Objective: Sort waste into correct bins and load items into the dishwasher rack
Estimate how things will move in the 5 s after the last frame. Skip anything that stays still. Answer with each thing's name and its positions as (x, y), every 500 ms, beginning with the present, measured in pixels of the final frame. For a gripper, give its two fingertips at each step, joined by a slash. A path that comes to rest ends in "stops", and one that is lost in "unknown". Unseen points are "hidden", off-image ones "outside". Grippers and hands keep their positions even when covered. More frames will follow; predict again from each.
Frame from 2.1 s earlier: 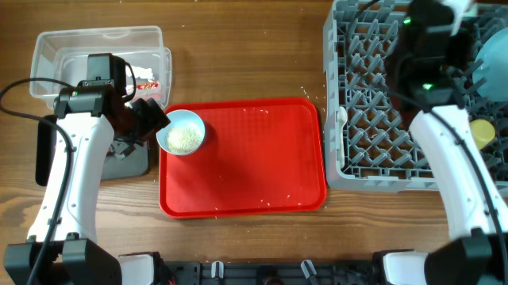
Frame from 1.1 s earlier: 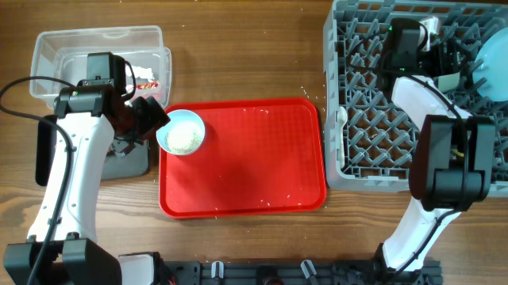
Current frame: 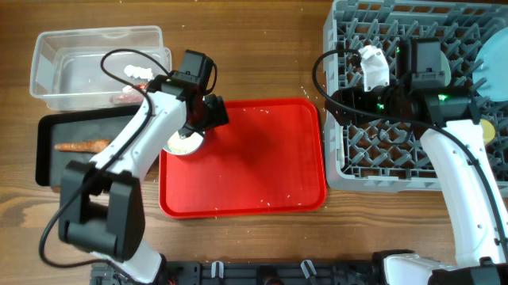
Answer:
light blue bowl: (183, 133) (184, 135) (158, 132) (136, 129) (128, 129) (122, 129) (121, 123) (122, 120) (136, 121) (177, 127) (228, 133)
robot's left gripper: (195, 128)/(222, 119) (208, 130)/(209, 130) (192, 124)/(192, 124) (136, 103)/(136, 103) (137, 109)/(137, 109) (120, 112)/(120, 112) (119, 106)/(119, 106) (114, 101)/(114, 101) (117, 106)/(117, 106) (197, 114)/(197, 114) (262, 135)/(262, 135)
robot's right gripper: (327, 105)/(354, 97) (327, 104)/(354, 97) (328, 104)/(353, 97) (328, 109)/(353, 102) (331, 112)/(357, 106) (335, 115)/(362, 109) (336, 119)/(362, 113) (338, 121)/(365, 115) stops

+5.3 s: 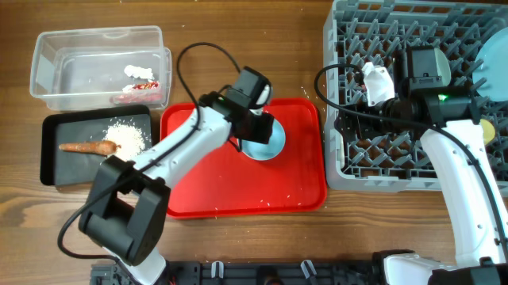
light blue bowl: (262, 138) (260, 135) (292, 116) (391, 59) (422, 47) (395, 61) hidden hidden (372, 82) stops
robot's left gripper: (255, 129)/(272, 133) (117, 125)/(146, 108) (111, 130)/(139, 109) (111, 130)/(139, 109) (111, 130)/(139, 109) (111, 129)/(140, 108) (111, 129)/(141, 107) (167, 124)/(205, 116) (144, 145)/(189, 142) (121, 172)/(170, 169) (121, 172)/(170, 169)
robot's right gripper: (337, 126)/(369, 119) (289, 114)/(320, 104) (278, 136)/(284, 136) (344, 55)/(344, 55) (435, 50)/(435, 50) (404, 65)/(405, 65) (363, 87)/(392, 83) (331, 84)/(369, 87) (361, 107)/(404, 111) (369, 134)/(415, 134) (367, 134)/(413, 134)

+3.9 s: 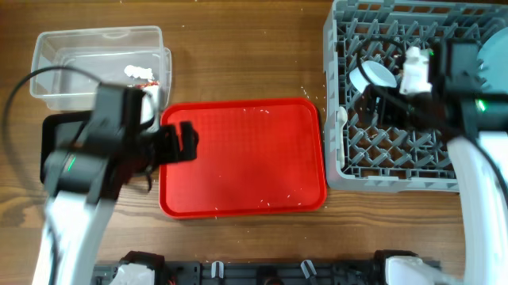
robot's left gripper: (152, 143)/(196, 138) (121, 171)/(170, 168) (121, 172)/(170, 169) (121, 172)/(170, 169) (121, 172)/(170, 169) (121, 172)/(170, 169) (121, 173)/(170, 170) (127, 155)/(171, 153) (142, 149)/(184, 154) stops
robot's right gripper: (357, 106)/(398, 111) (370, 135)/(416, 135) (364, 132)/(408, 133) (388, 133)/(442, 130) (358, 145)/(404, 137) (352, 150)/(395, 144) stops

